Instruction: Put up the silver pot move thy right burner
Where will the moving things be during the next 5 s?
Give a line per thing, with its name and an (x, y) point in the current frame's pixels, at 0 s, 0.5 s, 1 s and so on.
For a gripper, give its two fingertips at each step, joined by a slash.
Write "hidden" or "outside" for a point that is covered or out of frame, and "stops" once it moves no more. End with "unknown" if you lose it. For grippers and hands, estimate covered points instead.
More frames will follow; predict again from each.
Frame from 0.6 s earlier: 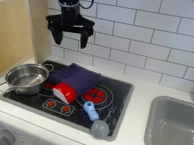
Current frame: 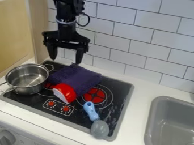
silver pot: (27, 79) (27, 79) (27, 79) (26, 79) (22, 79) (17, 80) (20, 75) (43, 61) (85, 64) (115, 75) (128, 83)
black robot gripper: (53, 60)/(78, 64) (43, 67)/(68, 72) (34, 75)/(59, 79) (27, 82)/(50, 86) (31, 84)/(44, 86) (35, 81)/(40, 82) (37, 73)/(42, 75) (60, 59)/(65, 61) (104, 65)/(109, 67) (134, 77)/(139, 79) (146, 87)/(151, 90)

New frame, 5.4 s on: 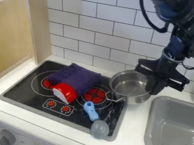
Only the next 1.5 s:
silver pot: (130, 87) (134, 92) (134, 95) (135, 96)
black robot gripper: (148, 92)/(152, 95) (150, 98)/(156, 101) (147, 101)/(157, 107) (142, 101)/(160, 111)

